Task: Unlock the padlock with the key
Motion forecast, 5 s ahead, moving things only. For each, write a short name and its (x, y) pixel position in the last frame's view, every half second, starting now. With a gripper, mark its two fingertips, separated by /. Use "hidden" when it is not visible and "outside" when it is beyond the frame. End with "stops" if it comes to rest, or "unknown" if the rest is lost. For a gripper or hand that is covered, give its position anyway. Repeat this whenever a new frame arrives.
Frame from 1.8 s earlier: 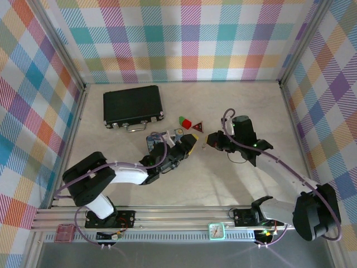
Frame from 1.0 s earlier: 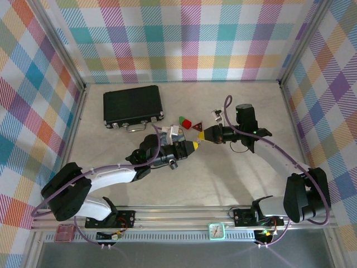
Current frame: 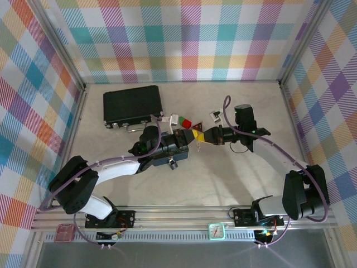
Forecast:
small silver keys on a ring: (199, 145) (197, 142) (196, 140) (196, 139) (196, 137) (195, 134) (195, 135) (195, 135) (197, 134) stops
robot's left gripper: (197, 133)/(198, 133) (197, 133)/(197, 133) (195, 131)/(195, 131) (195, 130)/(195, 130) (182, 130)/(188, 126) (190, 136)/(194, 130) (192, 131)/(194, 127) (195, 132)/(197, 131) (197, 129)/(197, 129) (202, 121)/(202, 121) (199, 125)/(199, 125)
robot's right gripper: (198, 139)/(198, 139) (198, 138)/(199, 139) (198, 142)/(201, 142) (194, 141)/(195, 141) (201, 137)/(201, 137) (198, 138)/(198, 138) (198, 137)/(198, 137) (198, 137)/(198, 136) (198, 137)/(201, 135) (211, 127)/(223, 122) (205, 128)/(207, 126)

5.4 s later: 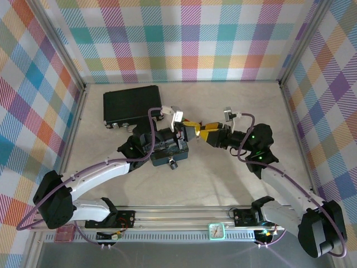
small silver keys on a ring: (198, 136) (199, 136) (199, 135) (200, 137) (203, 145) (204, 147) (203, 149) (201, 151) (192, 158) (185, 165) (183, 163)
small black padlock: (173, 164) (173, 164) (173, 164) (173, 164) (173, 164) hidden hidden hidden hidden (168, 151) (171, 149)
blue Starry Night tin box: (167, 147) (167, 147) (167, 147) (167, 147) (167, 147) (167, 147) (165, 146) (163, 146) (161, 143) (160, 141) (164, 138)
robot's left gripper: (200, 126)/(200, 126) (200, 123)/(201, 124) (199, 122)/(200, 123) (161, 123)/(174, 123) (162, 163)/(176, 161) (164, 164)/(176, 162) (169, 163)/(176, 161) (175, 162)/(177, 161) (170, 155)/(172, 154) (170, 152)/(171, 151) (174, 150)/(175, 149)
robot's right gripper: (201, 132)/(201, 128) (199, 131)/(200, 129) (199, 129)/(199, 129) (201, 136)/(201, 136) (205, 146)/(205, 146) (206, 147)/(206, 147) (206, 147)/(206, 147) (203, 150)/(203, 150) (193, 159)/(194, 159) (180, 161)/(180, 161) (183, 161)/(183, 161)

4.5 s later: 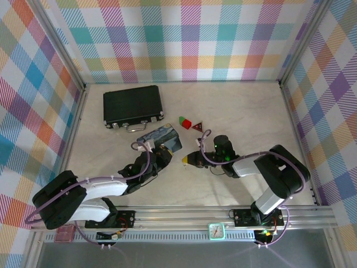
small silver keys on a ring: (185, 165) (183, 163) (182, 162) (183, 163) (183, 162) (182, 160) (181, 159) (181, 158) stops
blue Starry Night tin box: (160, 141) (164, 138) (167, 136) (167, 136) (167, 136) (167, 136) (168, 137) stops
robot's left gripper: (169, 153)/(170, 152) (174, 150)/(175, 149) (174, 150)/(175, 149) (174, 150)/(175, 149) (174, 149)/(175, 148) (174, 149)/(175, 148) (174, 148)/(175, 147) (176, 151)/(177, 150) (174, 150)/(174, 148) stops
robot's right gripper: (183, 161)/(183, 161) (183, 162)/(183, 162) (181, 157)/(181, 157) (182, 157)/(182, 157) (182, 158)/(182, 158) (182, 157)/(182, 157) (181, 153)/(181, 153) (183, 155)/(183, 155) (181, 152)/(181, 152) stops

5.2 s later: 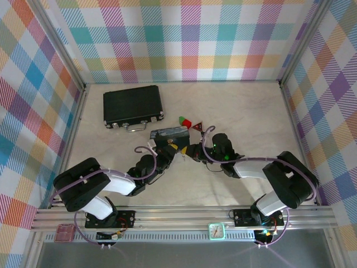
small silver keys on a ring: (183, 156) (182, 157) (182, 158) (182, 160) (182, 162) (180, 162) (182, 171) (182, 174) (180, 172) (179, 167) (178, 164)
small black padlock: (174, 146) (174, 147) (175, 149) (175, 151) (175, 153) (175, 154) (177, 162) (179, 165) (176, 164) (173, 159) (172, 156)
blue Starry Night tin box: (170, 140) (171, 138) (172, 137) (170, 140) (167, 143) (171, 146) (176, 147) (179, 147) (175, 145) (166, 141) (163, 140)
robot's left gripper: (176, 148)/(177, 147) (179, 149)/(179, 148) (178, 149)/(178, 149) (176, 149)/(177, 148) (177, 153)/(178, 152) (176, 154)/(177, 154) (177, 164)/(178, 163) (173, 164)/(180, 158) (152, 156)/(163, 146) (138, 156)/(150, 146) (126, 148)/(138, 135)
robot's right gripper: (183, 151)/(183, 151) (182, 152)/(182, 152) (180, 154)/(180, 155) (179, 154)/(179, 154) (185, 143)/(188, 148) (193, 148)/(199, 151) (194, 152)/(202, 155) (193, 154)/(205, 156) (186, 143)/(197, 144) (171, 131)/(183, 128) (174, 158)/(184, 149)

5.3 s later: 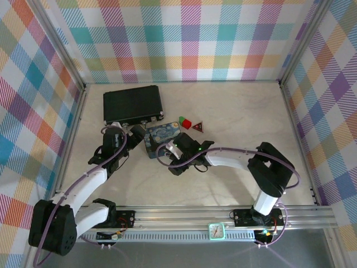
blue Starry Night tin box: (164, 140) (163, 140) (160, 139) (159, 135) (159, 136) stops
robot's left gripper: (130, 141)/(141, 130) (134, 139)/(146, 129) (136, 139)/(147, 131) (138, 139)/(149, 132) (139, 138)/(149, 132) (138, 137)/(148, 131) (137, 137)/(146, 130) (143, 141)/(151, 133) (137, 142)/(144, 133) (140, 149)/(144, 142) (146, 147)/(148, 143)
robot's right gripper: (172, 168)/(181, 159) (169, 164)/(176, 156) (169, 162)/(171, 158) (169, 158)/(170, 157) (166, 157)/(166, 157) (163, 153)/(163, 153) (163, 157)/(163, 157) (159, 150)/(159, 150) stops

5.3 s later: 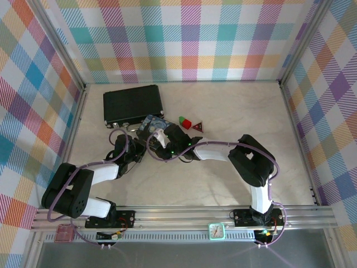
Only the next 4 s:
small silver keys on a ring: hidden (154, 156) (153, 155) (158, 156) (168, 158) (177, 161) (191, 165) (207, 170) (211, 171)
small black padlock: hidden (149, 150) (148, 150) (154, 151) (165, 153) (175, 155) (190, 157) (209, 159) (213, 160)
robot's left gripper: (147, 144)/(147, 144) (145, 144)/(145, 144) (142, 144)/(142, 144) (135, 142)/(135, 142) (134, 143)/(134, 143) (171, 146)/(171, 146) (211, 154)/(211, 154) (204, 150)/(218, 149) (165, 123)/(184, 120)
robot's right gripper: (157, 151)/(158, 150) (158, 133)/(168, 129) (160, 130)/(173, 128) (164, 132)/(177, 130) (164, 136)/(182, 132) (201, 128)/(220, 127) (229, 130)/(249, 133) (233, 131)/(253, 135) (233, 130)/(252, 130)

